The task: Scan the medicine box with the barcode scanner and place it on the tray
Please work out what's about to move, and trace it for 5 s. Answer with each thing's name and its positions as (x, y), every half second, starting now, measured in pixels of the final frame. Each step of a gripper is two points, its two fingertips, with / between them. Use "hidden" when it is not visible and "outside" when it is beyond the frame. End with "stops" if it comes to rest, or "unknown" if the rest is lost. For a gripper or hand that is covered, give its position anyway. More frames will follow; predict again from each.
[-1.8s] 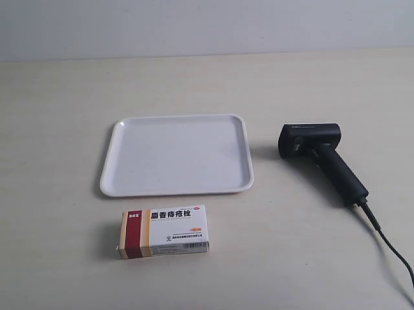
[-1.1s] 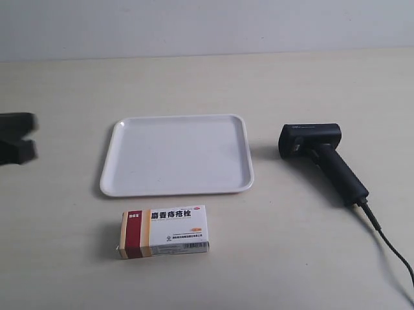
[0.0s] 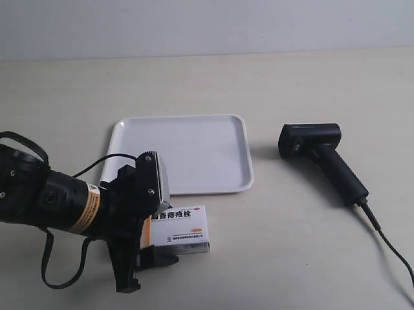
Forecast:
white and red medicine box: (164, 232) (171, 171) (158, 160) (155, 159) (153, 158) (155, 156) (157, 149) (159, 144) (159, 149) stops
black barcode scanner: (323, 161) (323, 161) (323, 161) (328, 151) (336, 132) (325, 124) (317, 116) (312, 125) (307, 148) stops
robot's left gripper: (173, 213)/(177, 261) (178, 156)/(181, 192) (166, 148)/(168, 177) (165, 147)/(167, 177) (160, 144)/(162, 174) (163, 142)/(164, 172) (163, 141)/(165, 171) (162, 133)/(173, 156) (158, 139)/(173, 166) (141, 92)/(168, 127) outside
robot's right gripper: outside (411, 131)/(413, 132) (310, 146)/(367, 146) (305, 157)/(338, 152) (314, 133)/(345, 120) (298, 131)/(327, 113) (293, 132)/(321, 116) (289, 139)/(319, 133) (287, 146)/(316, 141) (283, 106)/(336, 105) outside

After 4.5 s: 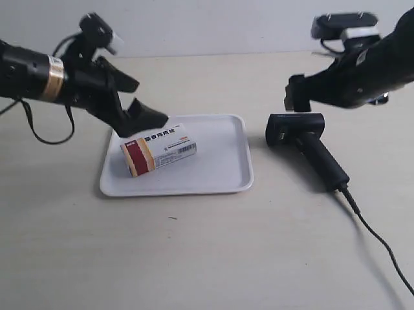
robot's left gripper: (141, 92)/(168, 127) outside outside outside outside outside outside stops
robot's right gripper: (283, 106)/(336, 105) outside outside outside outside outside outside outside (405, 64)/(407, 64) outside outside

